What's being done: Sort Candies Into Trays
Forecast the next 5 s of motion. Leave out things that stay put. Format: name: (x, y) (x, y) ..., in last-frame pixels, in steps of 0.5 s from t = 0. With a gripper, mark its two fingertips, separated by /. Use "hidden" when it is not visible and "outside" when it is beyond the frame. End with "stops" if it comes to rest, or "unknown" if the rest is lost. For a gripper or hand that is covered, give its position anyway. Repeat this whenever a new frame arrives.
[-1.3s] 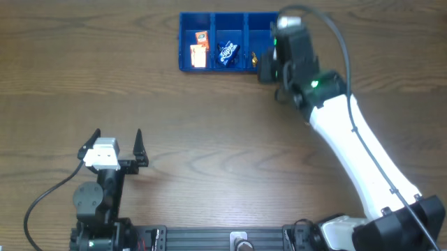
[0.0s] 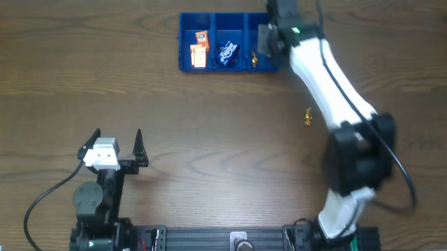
gold-wrapped candy: (308, 116) hidden hidden hidden hidden hidden hidden hidden (260, 64) stops
robot's right gripper: (264, 38)/(282, 39) (308, 100)/(325, 103) (301, 108)/(317, 111) (303, 112)/(319, 116) (304, 114)/(318, 117) (301, 116)/(305, 116) (268, 24)/(273, 24) (267, 27)/(271, 27) (255, 26)/(281, 27) (337, 84)/(382, 91) (311, 124)/(351, 120)

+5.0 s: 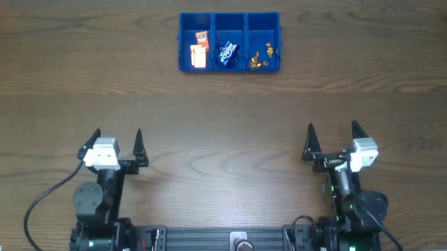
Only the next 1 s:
robot's right gripper: (311, 124)/(351, 120) (302, 128)/(338, 123) (313, 126)/(352, 127)

